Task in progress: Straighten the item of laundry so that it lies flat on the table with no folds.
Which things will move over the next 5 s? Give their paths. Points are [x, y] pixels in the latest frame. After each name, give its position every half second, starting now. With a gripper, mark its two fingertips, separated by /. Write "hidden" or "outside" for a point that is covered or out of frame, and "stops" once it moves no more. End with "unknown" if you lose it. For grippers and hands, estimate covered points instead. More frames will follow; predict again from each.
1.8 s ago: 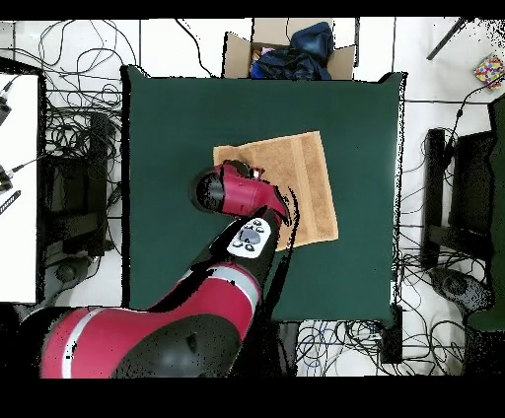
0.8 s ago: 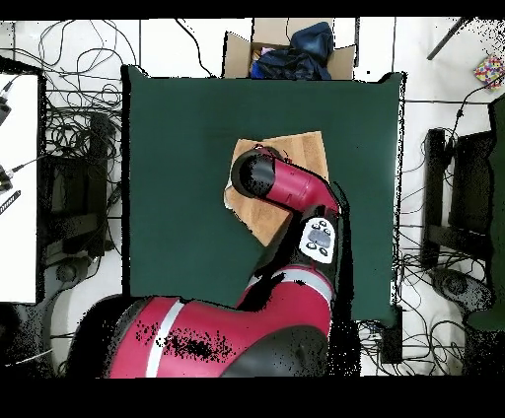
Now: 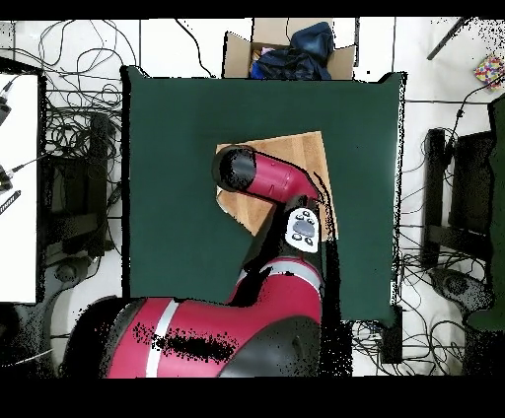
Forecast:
gripper: [244, 154]/[257, 159] [216, 156]/[229, 160] [196, 167]/[210, 171] [190, 156]/[205, 161] [242, 147]/[257, 149] [291, 165]/[306, 167] [318, 191]/[332, 194] [317, 210]/[330, 212] [316, 210]/[327, 212] [319, 210]/[319, 210] [319, 210]/[319, 210]

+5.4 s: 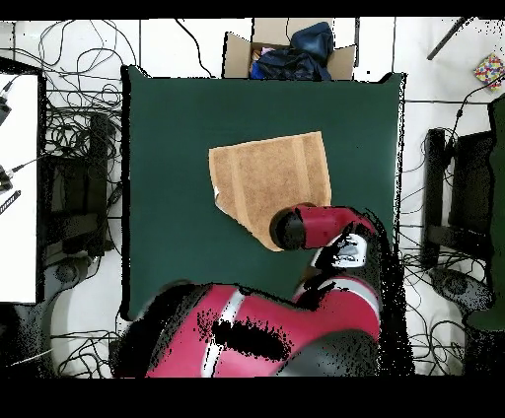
orange-tan towel: [273, 189] [279, 197] [297, 212] [300, 213] [303, 213] [306, 213] [310, 212] [314, 210] [317, 209] stops
gripper: [318, 211]/[318, 211] [325, 225]/[325, 225] [342, 242]/[342, 242] [341, 241]/[341, 241] [345, 239]/[345, 239] [351, 237]/[351, 237] [357, 233]/[357, 233] [364, 227]/[364, 227] [367, 223]/[367, 223] [369, 221]/[369, 221] [369, 221]/[371, 221]

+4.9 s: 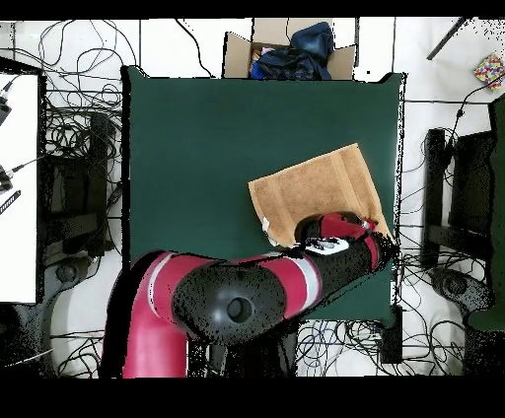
orange-tan towel: [320, 207] [320, 207] [319, 207] [319, 207] [318, 206] [315, 204] [306, 200] [294, 196] [286, 194] stops
gripper: [369, 221]/[371, 221] [369, 221]/[371, 222] [369, 220]/[371, 221] [367, 219]/[368, 219] [365, 218]/[367, 218] [359, 210]/[361, 211] [347, 200]/[349, 201] [321, 189]/[325, 189] [320, 185]/[325, 185] [320, 186]/[327, 187] [316, 188]/[326, 190]

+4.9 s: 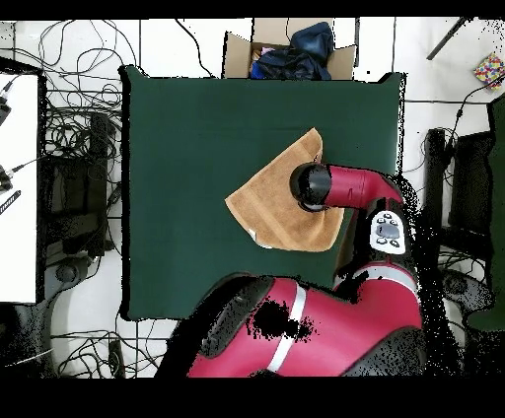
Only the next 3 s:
orange-tan towel: [290, 196] [285, 199] [281, 200] stops
gripper: [318, 187]/[327, 188] [309, 191]/[321, 193] [302, 191]/[315, 193] [301, 192]/[314, 195] [301, 192]/[314, 194] [301, 189]/[314, 192] [304, 195]/[317, 198]

